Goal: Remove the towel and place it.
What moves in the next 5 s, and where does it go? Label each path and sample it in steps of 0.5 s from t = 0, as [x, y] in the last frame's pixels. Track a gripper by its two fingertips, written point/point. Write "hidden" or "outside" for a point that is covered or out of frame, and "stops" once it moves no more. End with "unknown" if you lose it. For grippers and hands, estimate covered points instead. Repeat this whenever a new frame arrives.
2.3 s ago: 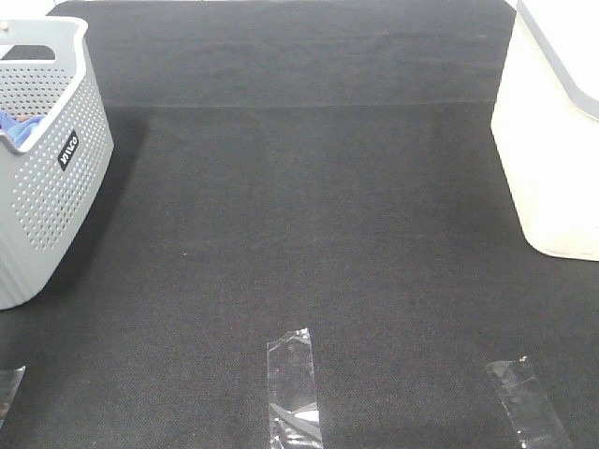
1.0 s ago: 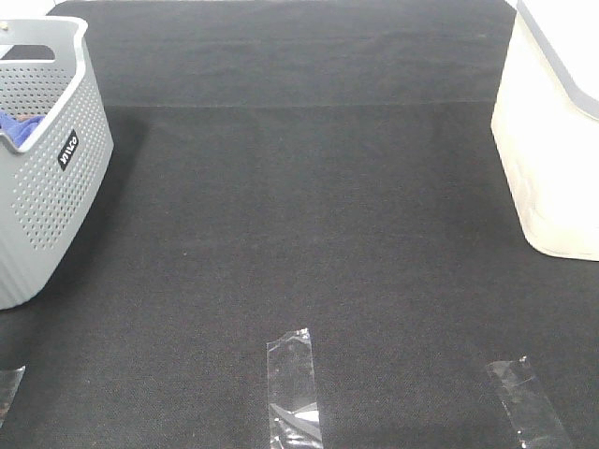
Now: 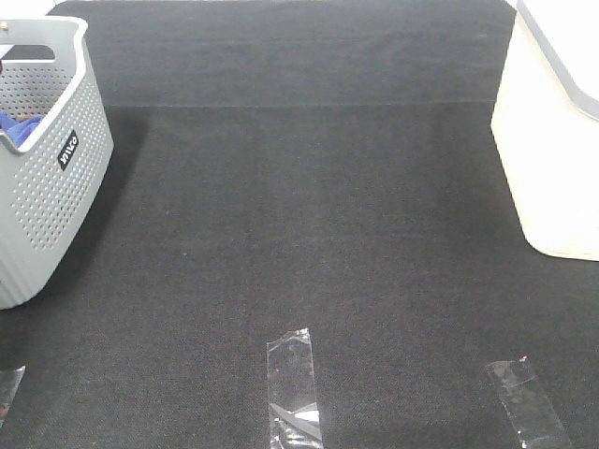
grey towel: hidden hidden hidden hidden hidden hidden [4, 108] [57, 83] [121, 73] [162, 90] [198, 105]

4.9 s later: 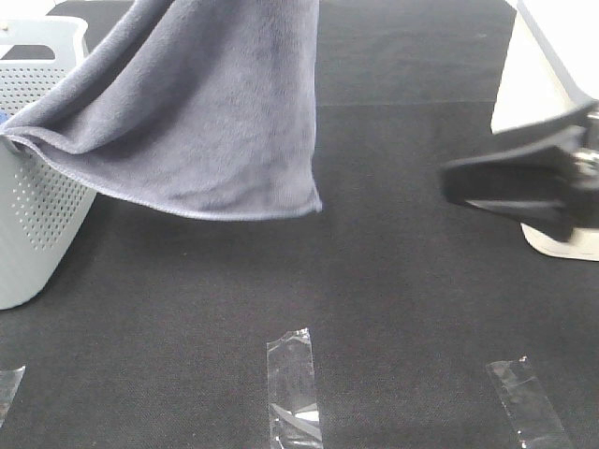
grey towel: [198, 105] [198, 108] [199, 111] [200, 113] [200, 113] [198, 111] [199, 114] [200, 112] [201, 113] [206, 120] [222, 121]
right gripper: [443, 185]/[455, 174] [375, 216]/[387, 201] [314, 242]/[326, 223] [292, 232]/[310, 210] [278, 229]/[299, 207] [275, 234]/[295, 217] [273, 233]/[294, 217] [272, 236]/[292, 219] [272, 225]/[288, 212] [277, 220]/[285, 214] [329, 206]/[328, 199]

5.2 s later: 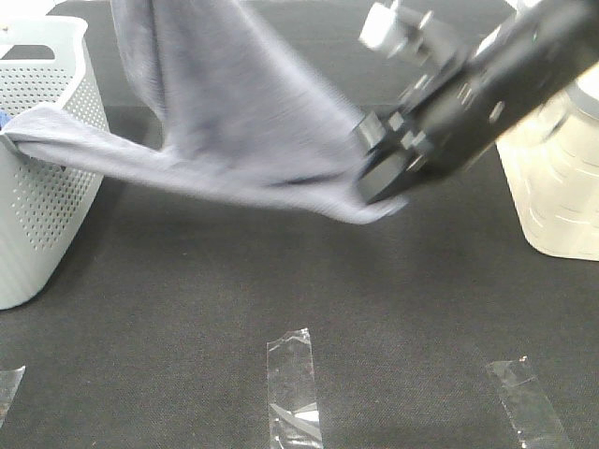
grey towel: [229, 117] [269, 76] [289, 74] [307, 76] [320, 79] [321, 126] [323, 174] [310, 158] [305, 104] [291, 77] [308, 77]
left gripper: outside outside outside outside outside outside [125, 208]/[133, 206] [139, 121]/[146, 119] outside outside outside
right gripper: [365, 195]/[360, 186] [479, 30]/[475, 22] outside outside outside outside [492, 181]/[500, 183] [466, 126]/[473, 129] outside outside outside

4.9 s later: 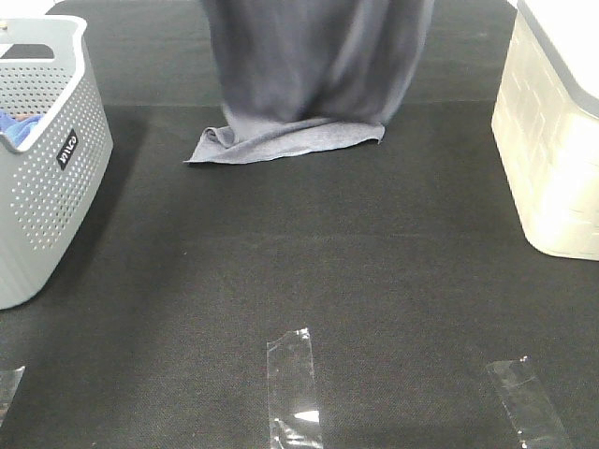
grey towel: [309, 73] [305, 92] [314, 145] [310, 225] [309, 304] [319, 323] [328, 323] stops
left gripper: outside [156, 45]/[164, 43] [140, 159]/[148, 157] [98, 306]/[107, 302] outside outside outside outside outside [93, 235]/[142, 233] [109, 158]/[155, 159]
right gripper: outside [438, 41]/[445, 43] [458, 152]/[465, 154] [519, 286]/[528, 290] [571, 408]/[580, 413] outside outside outside outside [533, 231]/[557, 238] [460, 117]/[498, 118]

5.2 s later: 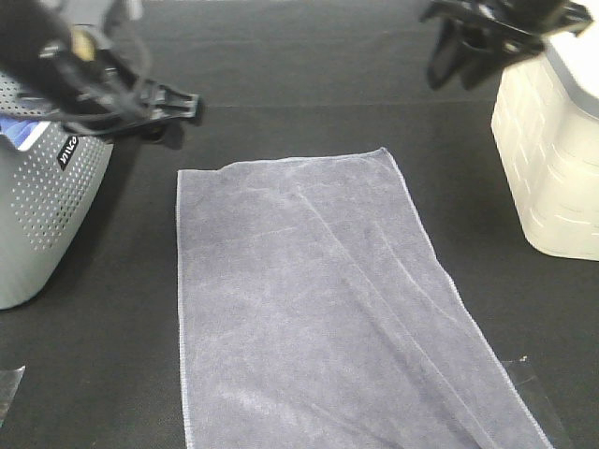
grey towel: [326, 323] [326, 323] [326, 323] [326, 323] [326, 323] [327, 322] [339, 313] stops
left gripper: [131, 144]/[176, 148] [170, 137]/[217, 143] [170, 147]/[214, 150] [163, 156]/[207, 160] [162, 157]/[206, 161] [162, 158]/[206, 161] [167, 151]/[211, 156] [173, 166]/[216, 170] [185, 178]/[227, 180] [205, 179]/[238, 180] [223, 182]/[230, 184]
right gripper: [432, 85]/[468, 86] [381, 102]/[413, 102] [369, 141]/[399, 138] [374, 154]/[403, 149] [375, 158]/[392, 156] [378, 161]/[384, 161] [407, 142]/[413, 141] [422, 148]/[428, 147] stops

